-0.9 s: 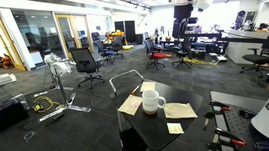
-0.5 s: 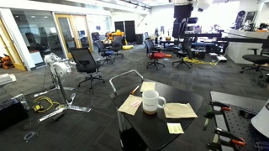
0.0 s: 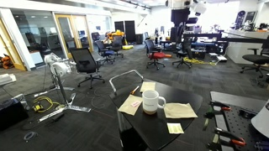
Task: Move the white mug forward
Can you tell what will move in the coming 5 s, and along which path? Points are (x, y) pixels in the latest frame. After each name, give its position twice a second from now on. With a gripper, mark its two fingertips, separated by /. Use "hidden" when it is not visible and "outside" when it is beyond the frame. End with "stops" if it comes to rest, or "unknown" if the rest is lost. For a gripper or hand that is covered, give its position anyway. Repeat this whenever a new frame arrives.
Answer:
gripper: (178, 42)/(174, 48) (169, 55)/(165, 61) (161, 67)/(157, 74) (157, 75)/(151, 82) (156, 79)/(150, 86) (157, 81)/(151, 88) (158, 85)/(153, 92) (160, 88)/(155, 95) (159, 90)/(154, 98) (158, 94)/(154, 100) (155, 96)/(154, 98)

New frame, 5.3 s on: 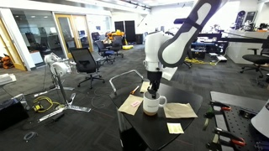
white mug with cork base: (153, 103) (154, 100) (157, 90) (160, 84) (163, 82) (165, 83) stops
gripper: (154, 97)/(154, 98) (156, 95)/(155, 96) (159, 85)/(159, 86) (163, 80)/(163, 80) (167, 78)/(166, 79) (169, 79)/(168, 80) (169, 81)/(168, 81) (170, 80)/(167, 82) (172, 77)/(163, 81) (174, 72)/(164, 77) (175, 63)/(165, 68)

